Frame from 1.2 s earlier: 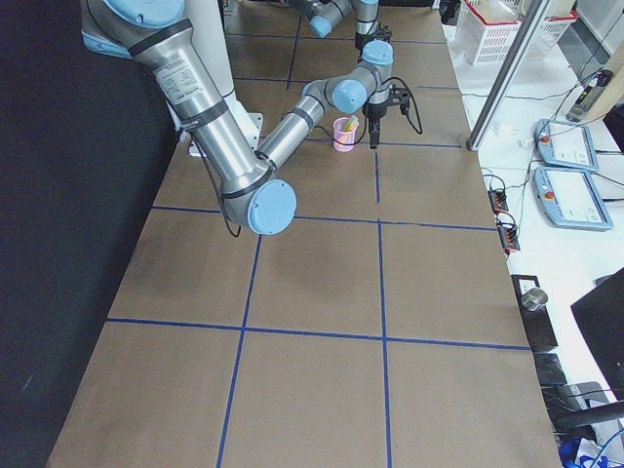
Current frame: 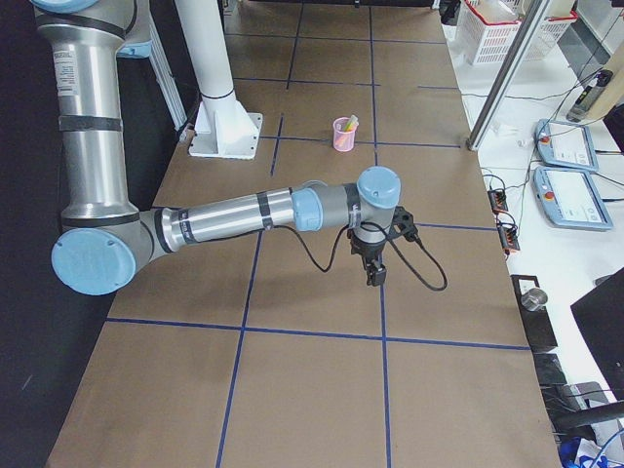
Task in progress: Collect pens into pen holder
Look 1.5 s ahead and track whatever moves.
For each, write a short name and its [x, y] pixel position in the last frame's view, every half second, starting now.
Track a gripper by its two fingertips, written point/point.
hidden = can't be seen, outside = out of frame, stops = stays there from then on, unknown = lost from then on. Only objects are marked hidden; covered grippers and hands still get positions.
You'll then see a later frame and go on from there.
robot's left gripper: [361, 2]/[356, 9] outside stops
robot's right gripper: [355, 254]/[370, 282] [332, 281]/[343, 313] [330, 282]/[339, 314] [329, 282]/[338, 315]

